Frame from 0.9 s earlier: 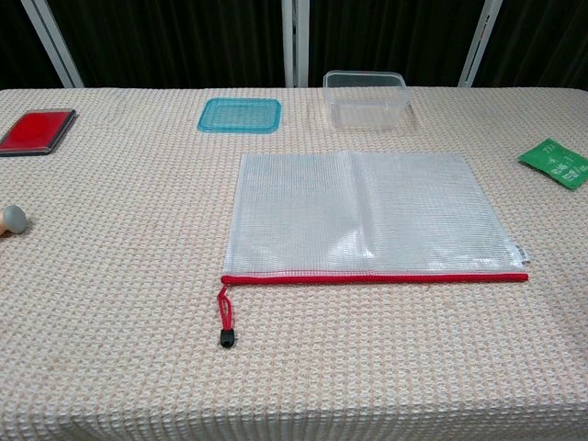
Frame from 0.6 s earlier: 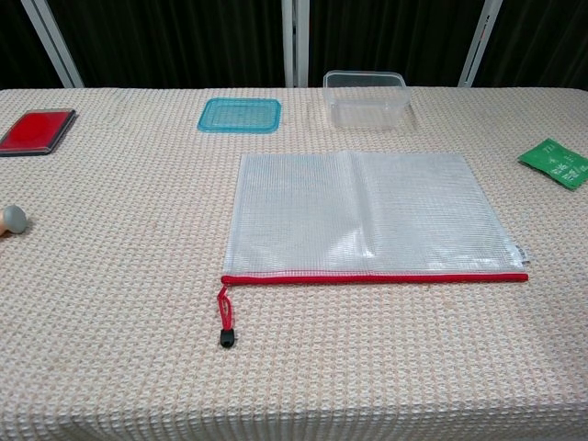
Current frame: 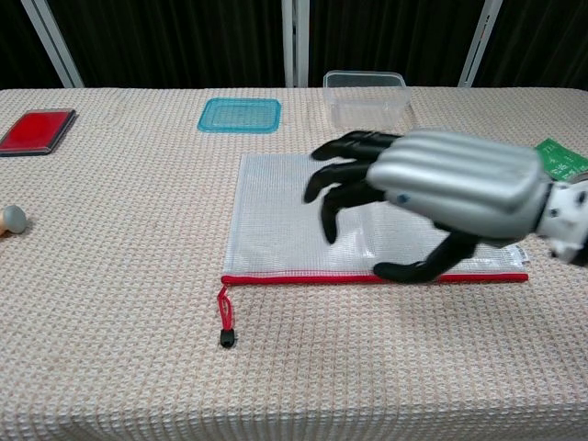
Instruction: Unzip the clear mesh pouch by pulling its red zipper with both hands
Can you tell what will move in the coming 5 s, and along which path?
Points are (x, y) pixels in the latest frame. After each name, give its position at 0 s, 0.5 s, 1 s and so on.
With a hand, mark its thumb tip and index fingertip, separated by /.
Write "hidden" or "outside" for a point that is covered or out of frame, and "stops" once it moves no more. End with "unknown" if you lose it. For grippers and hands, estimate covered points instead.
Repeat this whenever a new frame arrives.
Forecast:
clear mesh pouch with red zipper: (366, 220) (366, 220) (366, 220) (366, 220) (365, 218) (362, 210) (359, 203) stops
left robot hand: outside outside outside outside outside (80, 216)/(114, 142) (113, 221)/(148, 147) (159, 218)/(193, 148) (182, 202)/(213, 143) (194, 194)/(214, 155) (200, 186)/(207, 168)
right robot hand: (376, 269)/(331, 241) (243, 315)/(210, 305) (230, 327)/(207, 323) (220, 323)/(209, 324) (206, 287)/(200, 291) (178, 202)/(171, 205) (167, 152)/(159, 154) (163, 138)/(154, 141) (163, 128)/(153, 131) (166, 123)/(157, 124) (169, 120)/(160, 121)

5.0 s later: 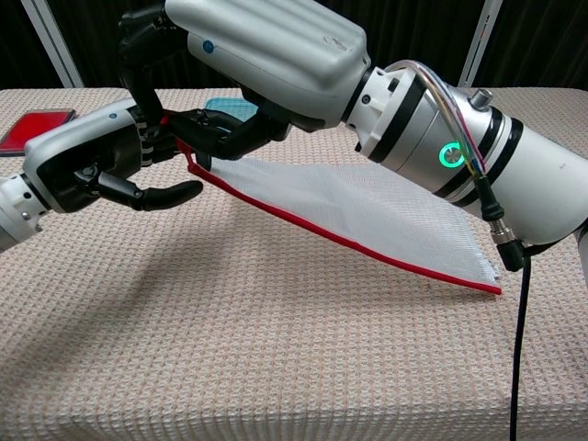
clear mesh pouch with red zipper: (356, 203) (356, 203) (353, 203) (328, 182) (303, 167) (295, 162) (281, 157) (263, 153) (250, 147) (242, 144) (272, 166)
left robot hand: (200, 186)/(207, 168) (204, 193)/(210, 174) (205, 192)/(198, 175) (188, 158)/(189, 137) (173, 129)/(173, 104) (165, 119)/(166, 93) (151, 104)/(153, 86) (134, 91)/(138, 79) (122, 90)/(127, 78) (114, 96)/(119, 85) (127, 125)/(137, 109)
right robot hand: (169, 120)/(160, 121) (165, 117)/(155, 117) (176, 115)/(166, 115) (225, 127)/(213, 127) (248, 130)/(237, 130) (265, 121)/(255, 119) (299, 117)/(290, 115) (342, 133)/(334, 130) (403, 183)/(394, 179) (482, 227)/(474, 223) (503, 232)/(494, 228)

